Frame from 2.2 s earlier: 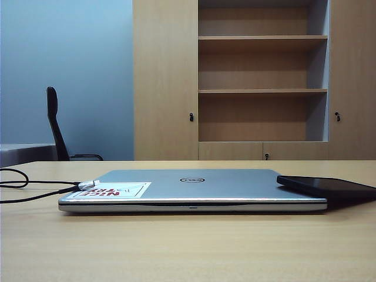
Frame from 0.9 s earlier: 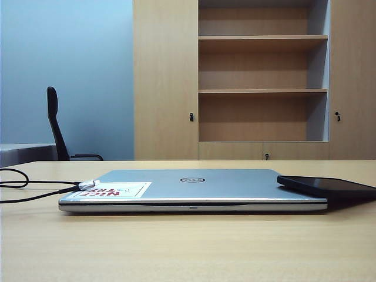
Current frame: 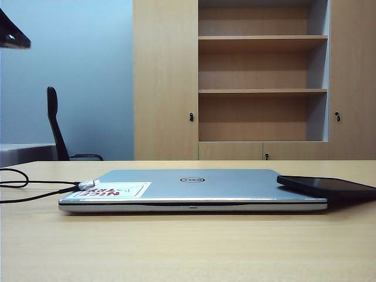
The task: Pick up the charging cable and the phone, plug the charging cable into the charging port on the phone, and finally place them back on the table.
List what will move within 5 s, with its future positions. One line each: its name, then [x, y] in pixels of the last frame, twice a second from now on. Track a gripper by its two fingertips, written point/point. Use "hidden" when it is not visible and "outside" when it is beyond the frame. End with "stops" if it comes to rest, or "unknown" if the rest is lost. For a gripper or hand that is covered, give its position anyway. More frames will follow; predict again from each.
black charging cable: [40, 193] [40, 193] [40, 193] [40, 193] [40, 193] [40, 193] [40, 192] [42, 190] [41, 134] [60, 133] [72, 149]
robot's left gripper: [26, 43]/[28, 42] [50, 86]/[52, 87] [49, 142]/[51, 143] [42, 151]/[54, 167] [41, 166]/[52, 184] [47, 177]/[58, 196] [56, 185]/[67, 203] [74, 189]/[76, 191] [78, 113]/[80, 113] [125, 106]/[127, 105] [134, 124]/[136, 124]
robot's right gripper: outside outside outside outside outside outside outside outside outside [360, 13]/[361, 13] outside

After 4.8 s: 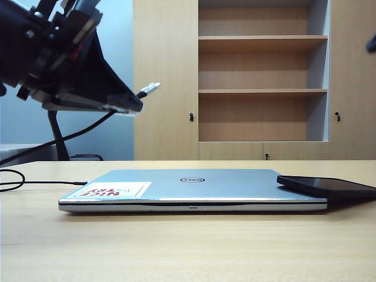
black charging cable: [73, 136] [70, 176] stops
black smartphone: [329, 187] [329, 187] [329, 187] [329, 187] [327, 186] [324, 183] [322, 183] [321, 184] [319, 184] [314, 180] [310, 174]
robot's left gripper: [138, 108]/[140, 107] [123, 163]/[125, 163] stops
robot's right gripper: [374, 50]/[374, 51] outside [371, 144]/outside [344, 169]/outside [334, 167]/[366, 211] [324, 163]/[352, 204] [324, 164]/[352, 204] [317, 174]/[349, 212] [317, 174]/[349, 212] [321, 180]/[345, 207] [330, 186]/[334, 191]

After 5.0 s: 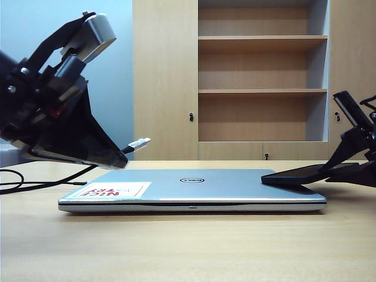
black charging cable: [70, 177] [70, 177] [70, 177] [71, 177] [72, 175] [72, 175] [73, 176] [80, 186] [85, 193] [90, 194] [96, 194]
black smartphone: [310, 174] [305, 159] [337, 145] [356, 156] [360, 185] [360, 185] [348, 176] [286, 126] [242, 100] [228, 111] [215, 123]
robot's left gripper: [124, 163]/[126, 162] [124, 163]/[126, 162] [124, 163]/[126, 162] [124, 163]/[126, 162] [125, 160]/[127, 160] [126, 159]/[128, 159] [130, 160]/[132, 159] [153, 164]/[156, 162] [149, 175]/[151, 173] [175, 170]/[178, 167] [183, 178]/[187, 174]
robot's right gripper: [330, 186]/[334, 191] [331, 161]/[335, 165] [361, 115]/[365, 117] outside outside outside outside [265, 101]/[268, 103] [230, 104]/[232, 107] [235, 118]/[236, 121] [214, 119]/[216, 122]

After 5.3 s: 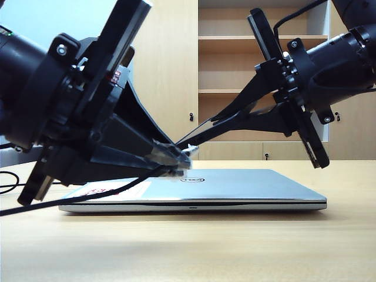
black charging cable: [99, 194] [99, 194] [99, 194] [99, 194] [99, 194] [100, 190] [100, 192] [100, 198] [100, 205] [101, 209] [101, 209]
black smartphone: [207, 130] [206, 132] [206, 134] [207, 136] [210, 139] [213, 137] [210, 136] [208, 134] [205, 132] [205, 136] [206, 140]
robot's left gripper: [187, 169]/[190, 165] [187, 169]/[190, 165] [187, 169]/[190, 165] [187, 168]/[190, 165] [187, 170]/[190, 166] [190, 163]/[193, 160] [190, 165]/[193, 161] [190, 169]/[193, 165] [189, 175]/[192, 171] [190, 178]/[193, 175] [190, 179]/[194, 175]
robot's right gripper: [214, 121]/[216, 125] [213, 122]/[215, 126] [211, 128]/[213, 132] [213, 129]/[215, 133] [212, 132]/[214, 136] [213, 132]/[215, 136] [211, 131]/[213, 135] [204, 130]/[206, 133] [201, 130]/[203, 134] [201, 133]/[203, 137] [201, 137]/[203, 141]

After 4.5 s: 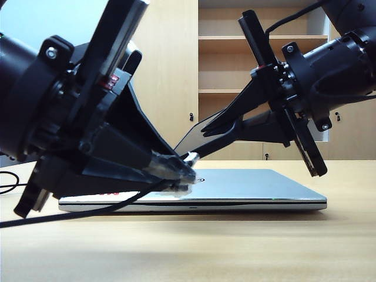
black charging cable: [101, 209] [101, 209] [101, 210] [106, 218] [141, 215] [171, 223] [177, 230] stops
black smartphone: [205, 136] [206, 140] [206, 140] [203, 138] [269, 128] [337, 137] [348, 166] [346, 179] [348, 191] [349, 194] [349, 194]
robot's left gripper: [190, 178]/[193, 175] [190, 179]/[194, 175] [190, 179]/[194, 175] [177, 165]/[212, 118] [184, 96]/[187, 91] [137, 68]/[139, 67] [125, 87]/[126, 86] [124, 88]/[126, 87] [124, 88]/[126, 87] [119, 66]/[121, 65] [82, 53]/[83, 52]
robot's right gripper: [201, 133]/[203, 137] [201, 137]/[203, 141] [201, 136]/[203, 140] [206, 127]/[208, 131] [256, 123]/[258, 126] [349, 137]/[352, 139] [351, 170]/[354, 172] [340, 182]/[353, 193] [348, 179]/[371, 194] [369, 128]/[375, 131] outside

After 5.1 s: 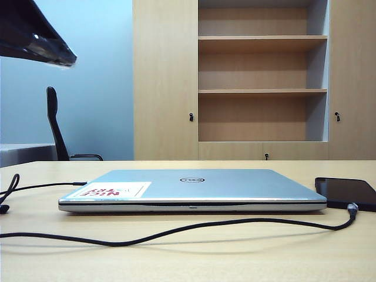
robot's left gripper: [70, 60]/[72, 59] [61, 82]/[63, 81] [65, 96]/[67, 95] [64, 119]/[65, 118] [64, 130]/[65, 129] [69, 119]/[70, 117] [26, 46]/[28, 45] outside outside stops

